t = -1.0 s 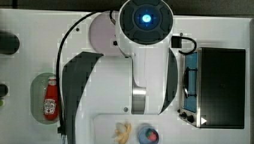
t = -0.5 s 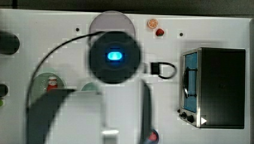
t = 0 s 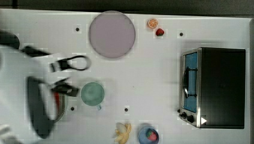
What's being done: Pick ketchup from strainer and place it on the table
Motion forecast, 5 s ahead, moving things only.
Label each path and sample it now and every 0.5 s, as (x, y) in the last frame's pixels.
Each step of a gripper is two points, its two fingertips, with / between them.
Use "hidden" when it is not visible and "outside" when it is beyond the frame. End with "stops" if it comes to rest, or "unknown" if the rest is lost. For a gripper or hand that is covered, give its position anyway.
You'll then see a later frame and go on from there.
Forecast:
red ketchup bottle: (51, 99) (51, 99) (51, 99) (51, 99) (51, 99) (51, 98) (48, 100) (42, 88) hidden hidden (140, 83)
gripper: (75, 89)/(51, 80) (39, 106)/(15, 105) (41, 104)/(19, 104) (55, 105)/(37, 104) (59, 106)/(41, 103) (59, 102)/(47, 100) (56, 105)/(43, 104) (47, 95)/(31, 92) (92, 69)/(77, 64) (146, 77)/(134, 70) (145, 89)/(134, 83)

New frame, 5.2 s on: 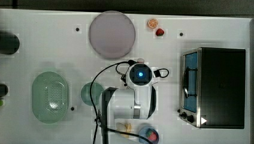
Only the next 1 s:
gripper: (141, 88)/(130, 83) (141, 90)/(126, 82) (144, 76)/(126, 65)

